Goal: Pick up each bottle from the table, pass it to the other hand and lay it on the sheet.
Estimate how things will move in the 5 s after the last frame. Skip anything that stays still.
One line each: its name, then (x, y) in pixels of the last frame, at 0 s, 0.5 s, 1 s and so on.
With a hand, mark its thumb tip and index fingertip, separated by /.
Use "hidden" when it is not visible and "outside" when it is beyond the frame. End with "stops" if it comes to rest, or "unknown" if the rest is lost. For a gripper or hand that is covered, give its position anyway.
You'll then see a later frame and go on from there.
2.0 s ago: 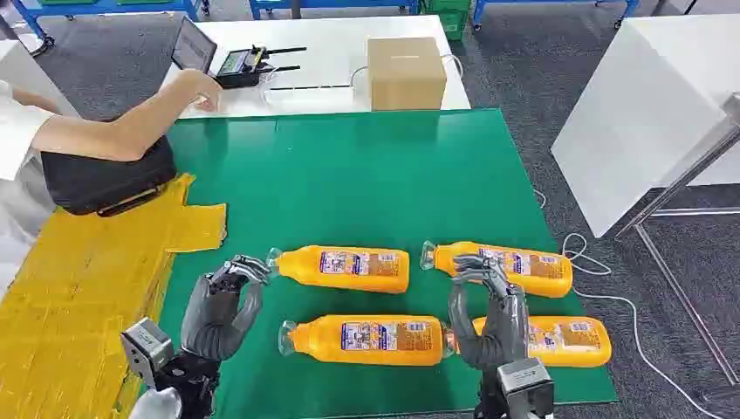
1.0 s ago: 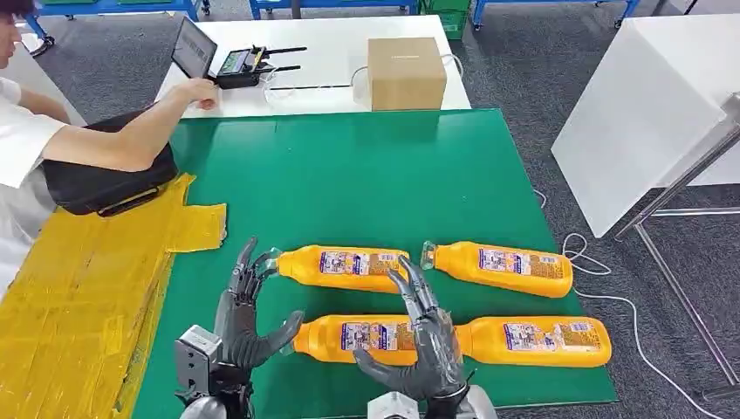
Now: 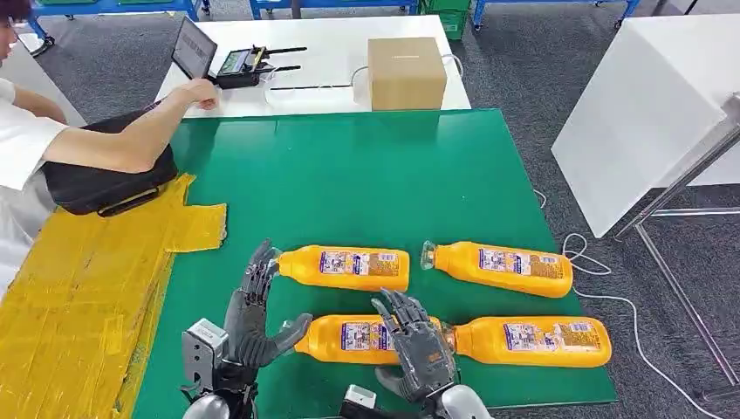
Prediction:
orange detergent bottle: (365, 340) (365, 338) (363, 323) (358, 320) (355, 312) (356, 297) (359, 294) (350, 292) (332, 297) (311, 303) (288, 295)
left robot hand: (309, 316)/(268, 242) (310, 315)/(271, 242) (308, 311)/(269, 238) (302, 306)/(264, 238) (292, 304)/(250, 242) (277, 296)/(233, 247) (289, 304)/(252, 249) (315, 328)/(283, 268) (321, 328)/(293, 263) (321, 321)/(298, 250) (304, 313)/(287, 242)
right robot hand: (378, 369)/(373, 300) (386, 367)/(377, 302) (387, 350)/(376, 300) (383, 348)/(375, 295) (378, 346)/(382, 290) (378, 336)/(394, 277) (377, 332)/(398, 273) (369, 331)/(387, 271) (351, 334)/(362, 274) (332, 337)/(336, 278) (327, 339)/(333, 274)

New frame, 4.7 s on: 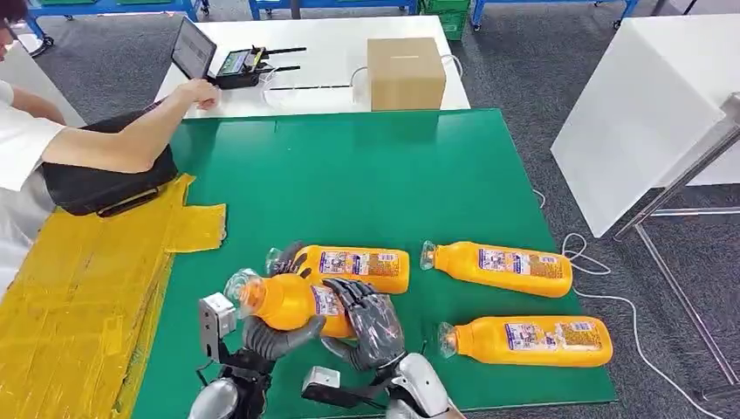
orange detergent bottle: (303, 306) (278, 288) (253, 270) (228, 252) (158, 245) (132, 249) (134, 253) (140, 253) (164, 256) (181, 258) (183, 257)
left robot hand: (321, 318)/(299, 245) (292, 309)/(279, 240) (262, 299)/(258, 235) (232, 289)/(237, 229) (182, 274)/(180, 219) (165, 269)/(166, 222) (171, 269)/(169, 222) (174, 268)/(168, 216) (203, 266)/(198, 213) (236, 263)/(234, 207) (260, 260)/(257, 197)
right robot hand: (324, 338)/(325, 280) (330, 339)/(338, 270) (336, 340)/(352, 260) (342, 341)/(365, 250) (392, 328)/(388, 241) (388, 329)/(397, 234) (368, 328)/(399, 227) (362, 321)/(397, 228) (366, 310)/(390, 230) (372, 299)/(382, 227) (373, 294)/(374, 225)

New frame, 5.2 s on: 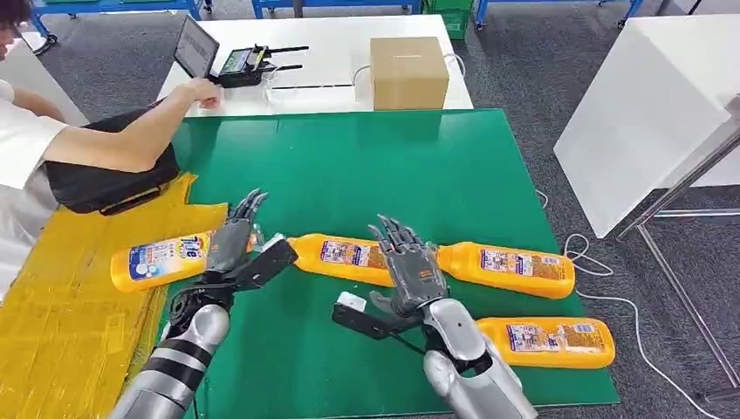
orange detergent bottle: (183, 257) (183, 257) (183, 257) (183, 257) (183, 257) (183, 257) (193, 226) (218, 148) (236, 104) stops
orange detergent bottle: (343, 258) (343, 258) (343, 258) (343, 258) (345, 256) (347, 255) (351, 245) (357, 219) (365, 199) (334, 215) (309, 228)
left robot hand: (268, 260)/(266, 193) (301, 260)/(273, 181) (267, 275)/(243, 183) (259, 277)/(235, 182) (258, 278)/(236, 182) (262, 277)/(240, 184) (267, 278)/(247, 187) (276, 282)/(258, 193) (284, 277)/(273, 190) (298, 273)/(279, 199) (303, 270)/(282, 201)
right robot hand: (371, 293)/(370, 226) (353, 296)/(338, 230) (353, 295)/(333, 234) (361, 293)/(345, 237) (367, 290)/(352, 236) (369, 286)/(356, 236) (370, 276)/(365, 228) (369, 257)/(381, 206) (372, 243)/(399, 190) (351, 260)/(369, 201) (333, 273)/(345, 211)
human hand: (201, 104)/(219, 105) (201, 104)/(219, 105) (201, 104)/(219, 105) (201, 104)/(219, 105) (202, 105)/(219, 106) (212, 145)/(235, 148) (222, 161)/(249, 166) (222, 101)/(244, 105) (225, 68)/(245, 73) (207, 85)/(222, 85) (196, 96)/(209, 95)

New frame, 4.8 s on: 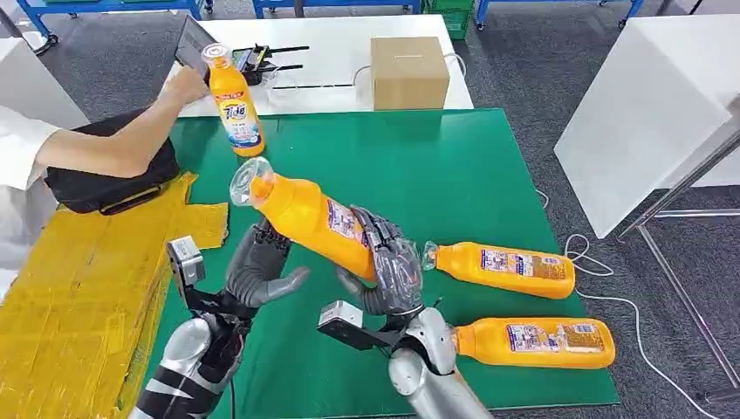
orange detergent bottle: (316, 225) (300, 234) (283, 244) (270, 250) (268, 243) (250, 238) (207, 234) (173, 232) stops
left robot hand: (306, 271)/(283, 204) (299, 270)/(281, 196) (292, 268)/(279, 189) (286, 265)/(277, 185) (287, 255)/(273, 195) (273, 248)/(259, 201) (236, 247)/(231, 201) (205, 246)/(207, 200) (200, 247)/(200, 199) (195, 248)/(193, 198) (198, 247)/(192, 193)
right robot hand: (339, 270)/(351, 207) (325, 279)/(334, 216) (311, 289)/(317, 225) (300, 297)/(302, 233) (299, 299)/(295, 232) (321, 298)/(331, 224) (379, 290)/(431, 206) (428, 282)/(514, 191) (440, 273)/(527, 192) (452, 263)/(541, 192) (464, 261)/(556, 199)
human hand: (197, 95)/(208, 93) (196, 99)/(209, 98) (195, 102)/(211, 103) stops

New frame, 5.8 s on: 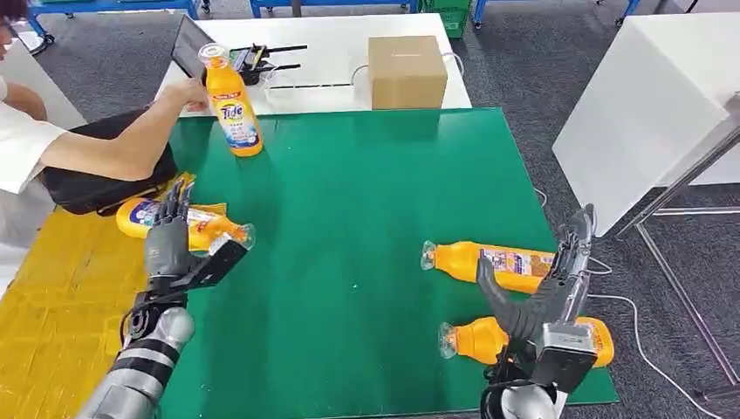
orange detergent bottle: (184, 226) (178, 238) (181, 236) (182, 235) (182, 235) (182, 235) (182, 235) (182, 235) (183, 233) (185, 229) (203, 208)
orange detergent bottle: (502, 267) (502, 267) (502, 267) (502, 267) (502, 267) (502, 264) (501, 259) (501, 254) (490, 238) (471, 214) (442, 200)
left robot hand: (206, 244)/(192, 182) (217, 238)/(152, 165) (192, 247)/(119, 165) (189, 240)/(120, 156) (197, 235)/(133, 153) (203, 234)/(144, 153) (207, 233)/(152, 154) (212, 233)/(160, 155) (234, 237)/(191, 159) (269, 244)/(237, 164) (298, 248)/(276, 167)
right robot hand: (482, 259)/(582, 213) (495, 271)/(604, 226) (472, 285)/(527, 223) (484, 286)/(502, 214) (495, 284)/(506, 220) (503, 283)/(513, 226) (510, 282)/(521, 231) (517, 282)/(529, 235) (510, 272)/(522, 224) (493, 258)/(507, 201) (459, 248)/(477, 189)
human hand: (192, 106)/(209, 108) (192, 106)/(209, 108) (192, 106)/(209, 108) (192, 106)/(209, 108) (192, 106)/(209, 107) (191, 105)/(209, 105) (190, 103)/(208, 102) (189, 101)/(207, 99) (193, 137)/(213, 133) (201, 197)/(223, 191) (213, 205)/(236, 198)

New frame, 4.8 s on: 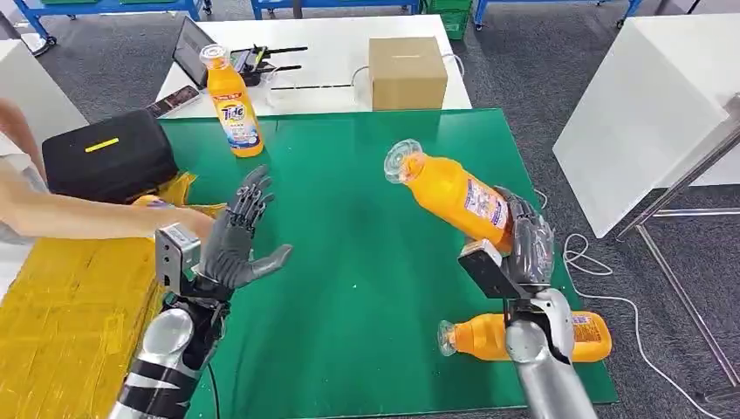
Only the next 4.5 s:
orange detergent bottle: (186, 227) (229, 179) (270, 133) (277, 123) stops
orange detergent bottle: (460, 200) (415, 199) (369, 199) (328, 216) (319, 225) (313, 226) (310, 227) (306, 225) (240, 217) (169, 235)
left robot hand: (289, 248)/(265, 168) (311, 248)/(292, 165) (331, 247)/(319, 162) (334, 242)/(324, 153) (332, 244)/(324, 152) (333, 243)/(326, 166) (336, 240)/(332, 192) (330, 233)/(324, 192) (269, 216)/(244, 189) (218, 234)/(196, 197)
right robot hand: (482, 249)/(497, 188) (424, 246)/(448, 191) (366, 245)/(397, 196) (329, 263)/(357, 214) (318, 271)/(348, 221) (316, 273)/(342, 225) (315, 275)/(339, 227) (311, 287)/(331, 220) (340, 304)/(367, 222) (395, 310)/(437, 224)
human hand: (206, 233)/(229, 226) (224, 163)/(246, 157) (242, 96)/(263, 91) (213, 61)/(220, 43) (162, 52)/(159, 37) (185, 95)/(198, 90) stops

